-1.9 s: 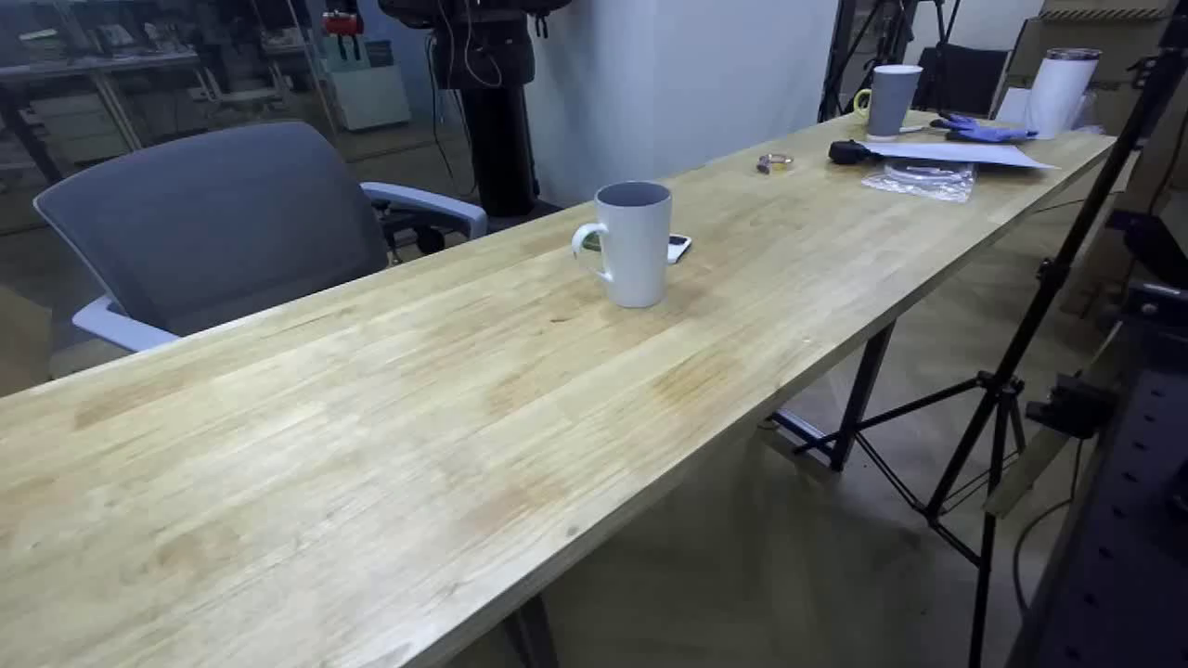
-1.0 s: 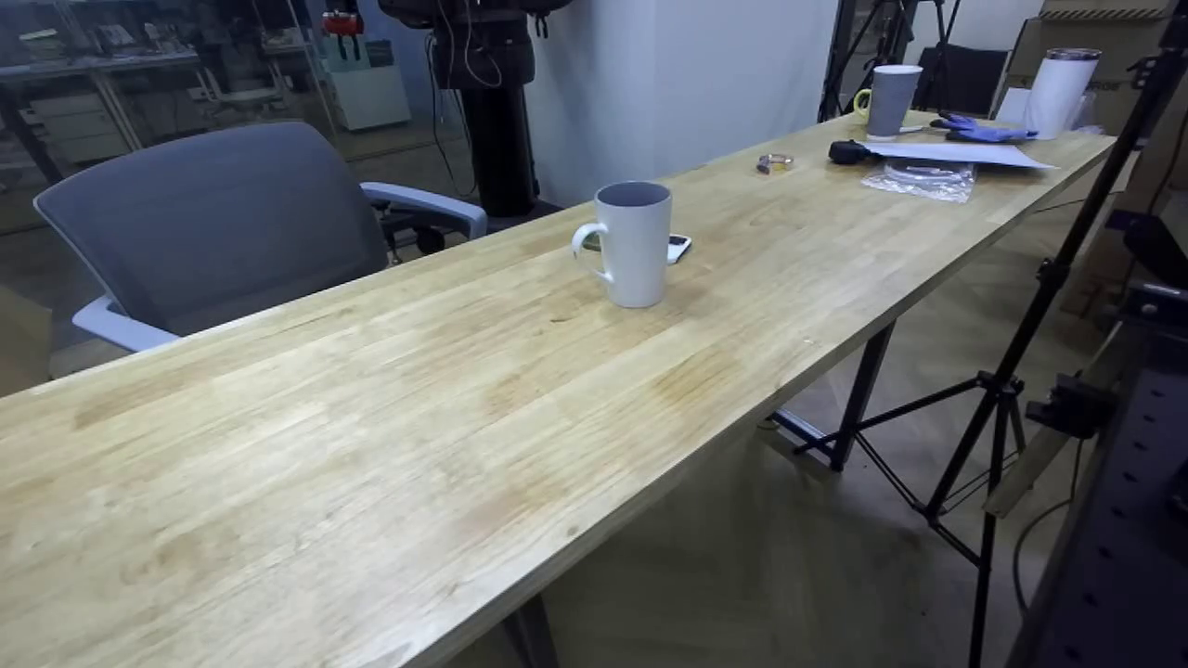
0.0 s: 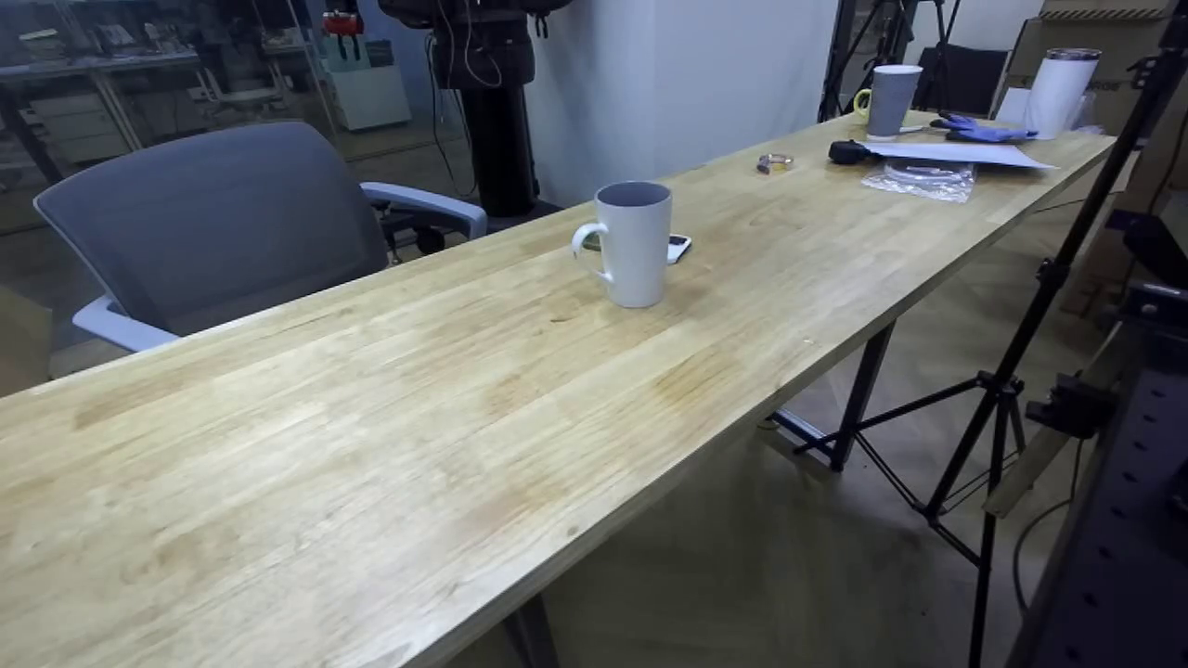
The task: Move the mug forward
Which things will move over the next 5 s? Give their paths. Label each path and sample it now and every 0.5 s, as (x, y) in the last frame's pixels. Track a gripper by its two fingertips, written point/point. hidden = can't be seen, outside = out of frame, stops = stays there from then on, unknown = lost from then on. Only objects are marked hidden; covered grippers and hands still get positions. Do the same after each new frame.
gripper: outside outside outside outside (699, 19)/(633, 24) (700, 18)/(635, 23) (693, 30)/(628, 37) (687, 66)/(625, 77) (693, 103)/(635, 119) (697, 130)/(642, 150) (696, 145)/(642, 166)

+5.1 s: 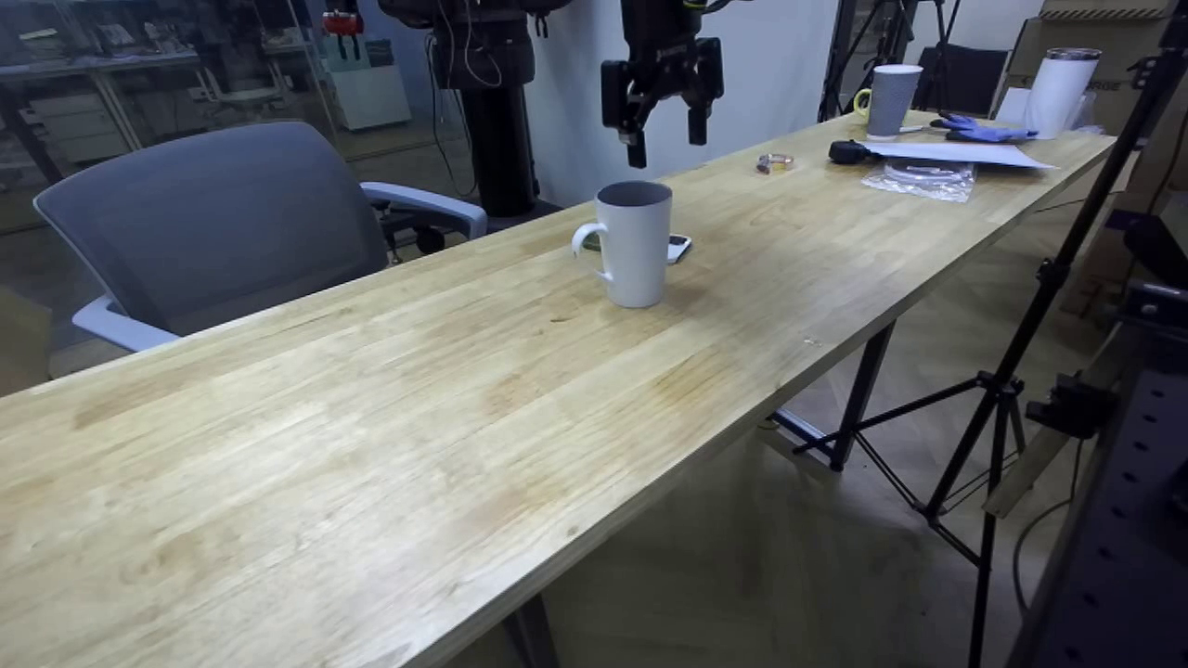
white mug: (631, 243) (631, 243) (631, 243) (631, 243) (631, 240) (631, 237) (636, 230) (633, 206) (600, 165) (573, 147) (569, 161)
gripper: (695, 146)/(641, 167) (686, 161)/(631, 182) (682, 187)/(628, 209) (682, 201)/(628, 224) (679, 206)/(630, 227) (668, 216)/(646, 224) (674, 203)/(668, 205) (666, 186)/(661, 187) (635, 136)/(629, 138) (602, 121)/(596, 122) (600, 133)/(594, 135)

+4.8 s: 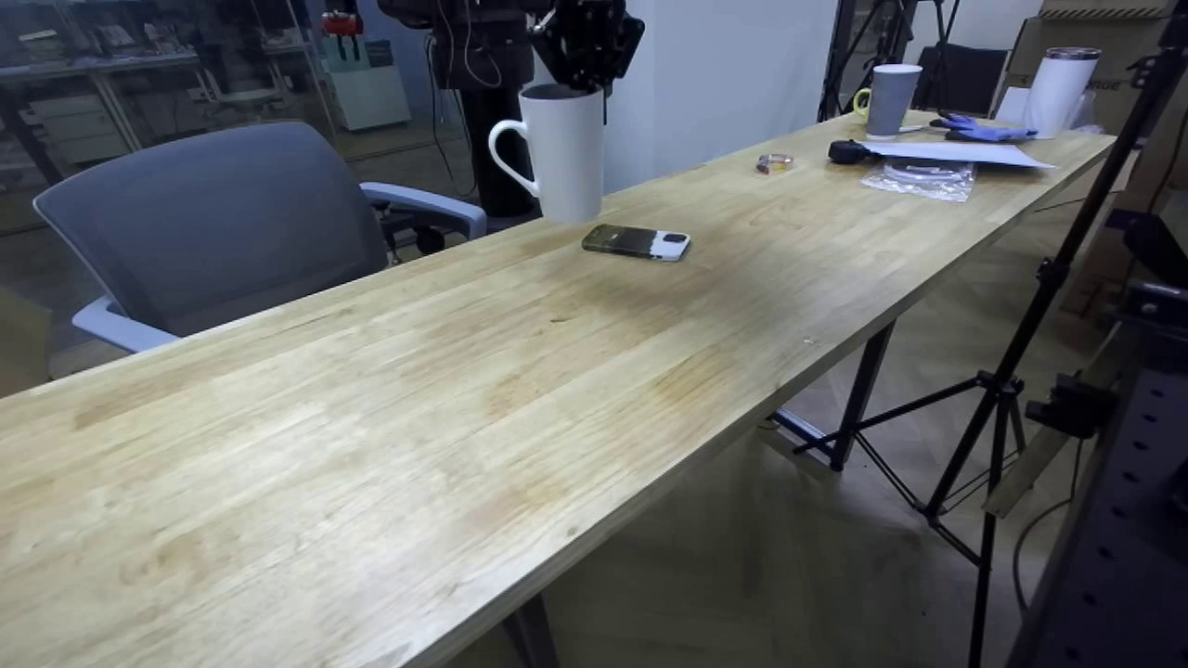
white mug: (561, 150) (583, 176) (596, 207) (587, 238) (579, 261) (594, 284) (596, 291) (598, 299) stops
gripper: (597, 126)/(591, 127) (615, 144)/(608, 146) (637, 170)/(631, 172) (624, 202)/(618, 205) (614, 224)/(608, 226) (626, 247)/(621, 250) (629, 257)/(623, 260) (629, 259)/(624, 262) (633, 265)/(628, 268) (636, 257)/(622, 266) (641, 223)/(601, 250)

